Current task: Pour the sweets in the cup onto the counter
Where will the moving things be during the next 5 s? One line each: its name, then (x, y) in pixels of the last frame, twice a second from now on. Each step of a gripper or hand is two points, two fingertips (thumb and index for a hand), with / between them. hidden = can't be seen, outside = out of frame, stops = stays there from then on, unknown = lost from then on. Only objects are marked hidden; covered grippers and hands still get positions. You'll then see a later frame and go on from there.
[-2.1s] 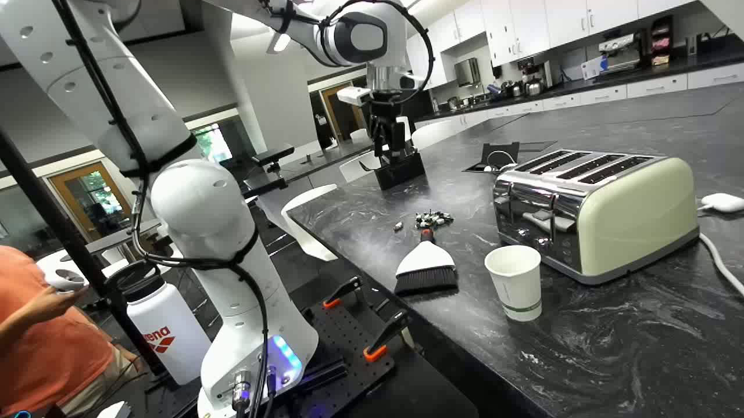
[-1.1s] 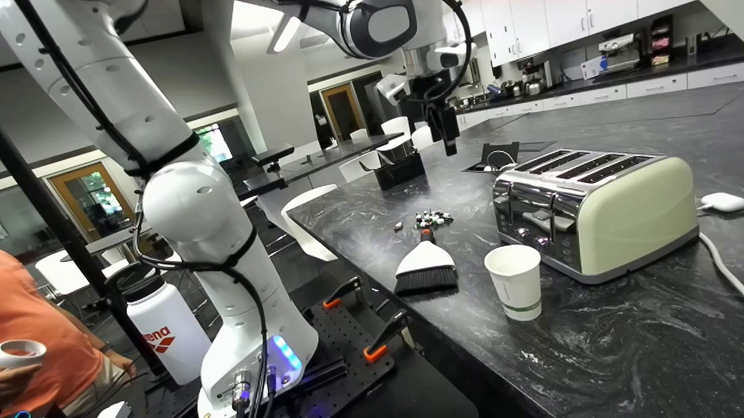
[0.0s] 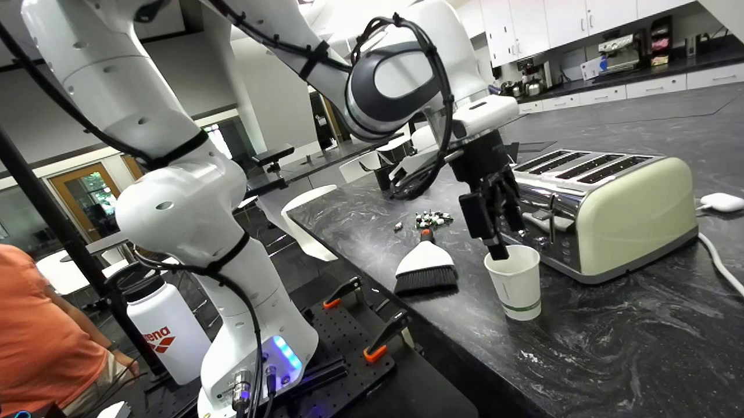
white paper cup: (515, 282) (515, 282) (515, 282) (515, 282) (505, 257) (493, 230) (474, 199) (430, 156) (436, 147) (449, 153) (452, 155)
operator's hand: outside outside outside outside outside outside (41, 289)/(64, 296) (99, 286)/(112, 294) (121, 300)/(133, 308) (121, 322)/(133, 330) (105, 362)/(120, 372)
gripper: (505, 256)/(520, 230) (480, 277)/(501, 250) (470, 281)/(494, 255) (479, 293)/(498, 272) (493, 282)/(497, 277) (503, 260)/(503, 259) (466, 197)/(466, 197) (420, 146)/(420, 146) (434, 142)/(433, 142) (448, 149)/(448, 149) (449, 148)/(449, 149)

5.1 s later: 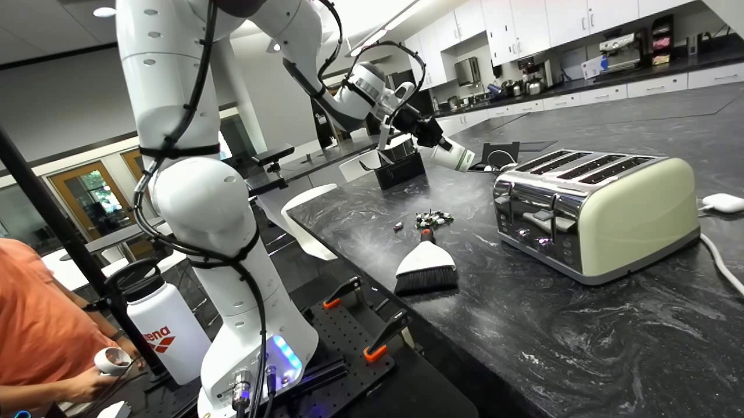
white paper cup: (452, 156) (449, 158) (450, 161) (449, 163) (448, 158) (448, 153) (450, 147) (451, 142) (450, 138) (449, 135) (447, 124)
operator's hand: (102, 367)/(119, 377) (126, 364)/(143, 373) (137, 360)/(150, 369) (143, 356)/(155, 364) (144, 355)/(156, 363) (144, 355)/(156, 363) (144, 355)/(156, 363) (144, 355)/(156, 363) (137, 348)/(150, 358) (128, 338)/(143, 350) (112, 334)/(128, 348)
gripper: (449, 149)/(449, 149) (445, 150)/(445, 150) (445, 153)/(445, 154) (442, 154)/(442, 155) (439, 150)/(440, 151) (441, 144)/(442, 145) (442, 140)/(443, 140) (442, 135)/(442, 136) (441, 132)/(441, 132) (441, 130)/(441, 130) (438, 117)/(438, 118)

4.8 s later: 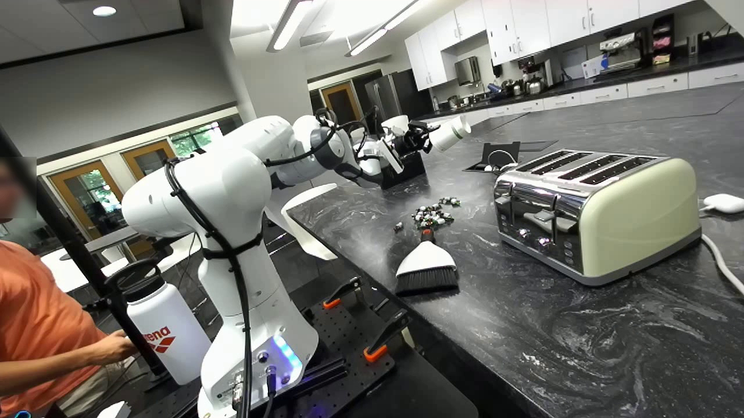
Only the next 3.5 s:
white paper cup: (449, 134) (445, 110) (447, 104) (452, 117) (466, 146) (473, 166) (480, 187) (486, 206)
operator's hand: (123, 332)/(138, 346) (94, 338)/(113, 354) (64, 375)/(79, 394) outside outside outside outside (49, 410)/(69, 415)
gripper: (439, 127)/(440, 128) (437, 100)/(437, 101) (442, 92)/(442, 92) (452, 110)/(452, 110) (468, 141)/(467, 141) (481, 185)/(481, 185) (482, 202)/(482, 202) (472, 192)/(469, 187)

